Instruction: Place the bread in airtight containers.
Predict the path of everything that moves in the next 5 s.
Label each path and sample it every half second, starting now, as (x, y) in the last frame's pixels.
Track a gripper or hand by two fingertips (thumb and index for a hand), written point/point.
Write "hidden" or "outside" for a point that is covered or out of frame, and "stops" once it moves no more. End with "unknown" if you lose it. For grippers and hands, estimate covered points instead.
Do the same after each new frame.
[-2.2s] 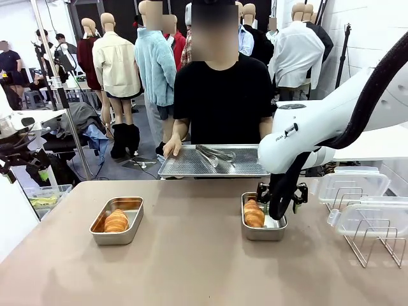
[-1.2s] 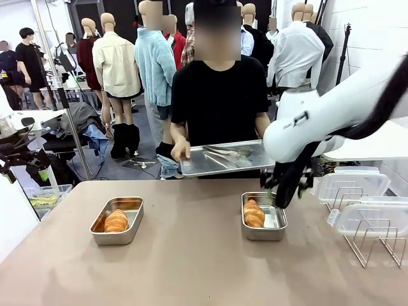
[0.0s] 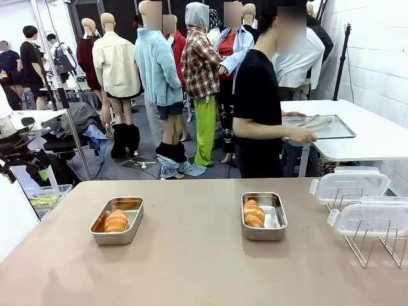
perforated metal tray: (316, 127) (327, 129) (339, 130) (350, 132) stops
metal tongs: (314, 124) (325, 126) (335, 128) (346, 129) stops
human hand on the left: (314, 135)/(311, 141) (331, 136)/(327, 142) (347, 137)/(344, 144) (363, 138)/(360, 145) (335, 131)/(333, 136) (296, 138)/(291, 143) (229, 161)/(224, 163) (207, 171)/(203, 172) (197, 177)/(193, 179) (189, 182)/(185, 185) (178, 186)/(174, 191)
human hand on the right: (295, 116)/(305, 115) (303, 117)/(313, 117) (312, 119)/(321, 118) (320, 120)/(328, 120) (323, 116)/(331, 115) (307, 124)/(312, 128) (286, 154)/(289, 157) (275, 168)/(279, 170) (269, 175)/(273, 178) (265, 180)/(268, 185) (260, 182)/(264, 187)

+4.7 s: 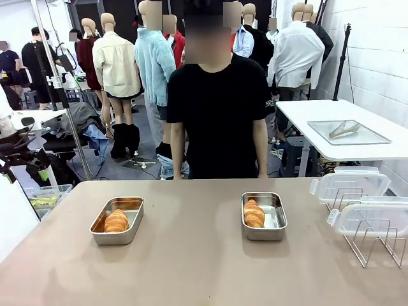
human hand on the left: (180, 184)/(177, 189) (176, 187)/(172, 192) (178, 187)/(175, 193) (186, 187)/(182, 193) (189, 187)/(186, 192) (191, 187)/(188, 192) (192, 187)/(189, 192) (191, 187)/(188, 192) stops
human hand on the right: (259, 182)/(263, 187) (261, 182)/(264, 187) (260, 185)/(263, 190) (264, 185)/(267, 191) (266, 185)/(269, 191) (267, 185)/(271, 191) (267, 185)/(270, 191) stops
robot's right gripper: outside outside outside outside (398, 166)/outside (380, 189)/(391, 212) (374, 206)/(382, 227) (373, 209)/(380, 229) (372, 215)/(376, 226) (369, 213)/(370, 215) (368, 211)/(368, 213)

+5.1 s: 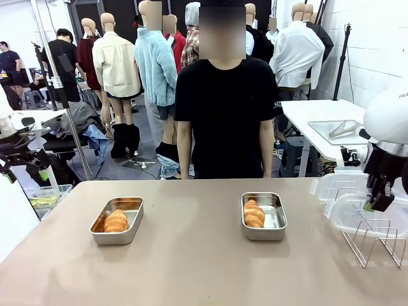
clear plastic lid: (370, 215) (369, 200) (357, 161) (333, 134) (320, 129) (321, 129) (322, 129) (313, 128) (301, 127) (287, 126) (272, 126)
human hand on the left: (188, 187)/(185, 192) (188, 187)/(185, 192) (188, 187)/(185, 192) (188, 187)/(185, 192) (189, 186)/(186, 191) (190, 186)/(187, 191) (190, 186)/(187, 191) (190, 186)/(186, 191) (189, 187)/(186, 192) (185, 188)/(182, 193) (179, 189)/(176, 194)
human hand on the right: (264, 185)/(267, 190) (264, 185)/(267, 190) (264, 185)/(267, 190) (262, 176)/(265, 181) (264, 154)/(270, 159) (298, 121)/(312, 125) (299, 125)/(315, 128) (298, 123)/(310, 127) (296, 120)/(303, 127) (286, 120)/(291, 127) (272, 121)/(277, 128)
robot's right gripper: (368, 211)/(368, 213) (369, 203)/(369, 205) (357, 147)/(356, 148) (325, 120)/(323, 120) (320, 121)/(318, 120) (320, 120)/(318, 119) (321, 120)/(319, 119) (321, 120)/(319, 119) (330, 116)/(321, 114) (367, 114)/(353, 116) (375, 134)/(384, 147)

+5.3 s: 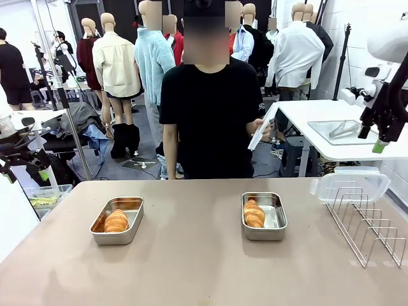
clear plastic lid: (263, 126) (262, 127) (260, 127) (237, 144) (225, 144) (167, 164) (130, 199) (116, 213) stops
human hand on the left: (175, 190)/(172, 195) (180, 189)/(176, 194) (184, 187)/(181, 192) (215, 142)/(207, 152) (212, 138)/(210, 151) (154, 159)/(142, 164) (114, 195)/(102, 202) (99, 209)/(86, 219) (98, 214)/(86, 226) (98, 216)/(88, 228) (99, 217)/(90, 227)
human hand on the right: (263, 122)/(269, 128) (262, 122)/(266, 130) (260, 122)/(262, 131) (252, 129)/(241, 141) (244, 133)/(230, 142) (186, 164)/(184, 174) (150, 193)/(153, 207) (136, 206)/(142, 222) (132, 213)/(136, 229) (123, 216)/(126, 232) (116, 216)/(120, 233)

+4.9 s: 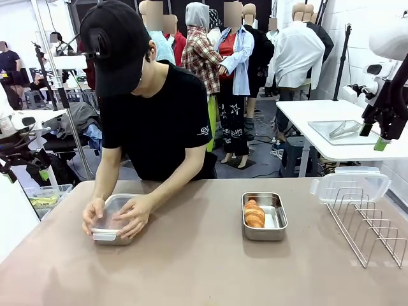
human hand on the left: (100, 215)/(91, 225) (94, 222)/(84, 233) (94, 223)/(86, 235) (95, 223)/(87, 236) (98, 222)/(83, 235) (100, 219)/(91, 237) (101, 219)/(87, 238) (109, 208)/(95, 225) (120, 195)/(106, 208) (141, 183)/(129, 193) (190, 181)/(183, 184)
human hand on the right: (115, 215)/(119, 233) (118, 220)/(124, 235) (124, 221)/(128, 236) (126, 221)/(134, 232) (128, 221)/(132, 235) (137, 209)/(129, 244) (133, 207)/(135, 227) (145, 196)/(147, 209) (162, 184)/(160, 192) (193, 174)/(190, 179) (264, 180)/(267, 185)

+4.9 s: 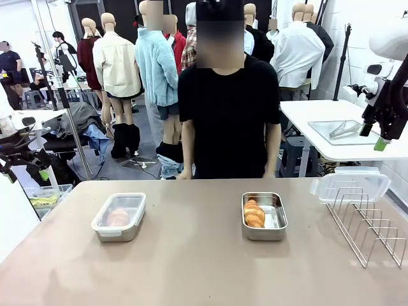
human hand on the left: (189, 180)/(181, 183) (193, 183)/(189, 188) (185, 187)/(181, 192) (185, 187)/(181, 192) (198, 185)/(194, 191) (200, 185)/(196, 190) stops
human hand on the right: (264, 178)/(268, 184) (263, 187)/(266, 192) (263, 183)/(266, 188) (260, 182)/(263, 187) (268, 183)/(271, 188) (270, 183)/(273, 188) stops
robot's right gripper: (364, 137)/(377, 150) (364, 137)/(377, 150) (364, 137)/(377, 150) (364, 138)/(376, 151) (352, 156)/(365, 167) (349, 163)/(360, 176) (347, 172)/(356, 185) (348, 176)/(353, 184) (349, 180)/(350, 181) (349, 180)/(350, 181) (350, 176)/(351, 177)

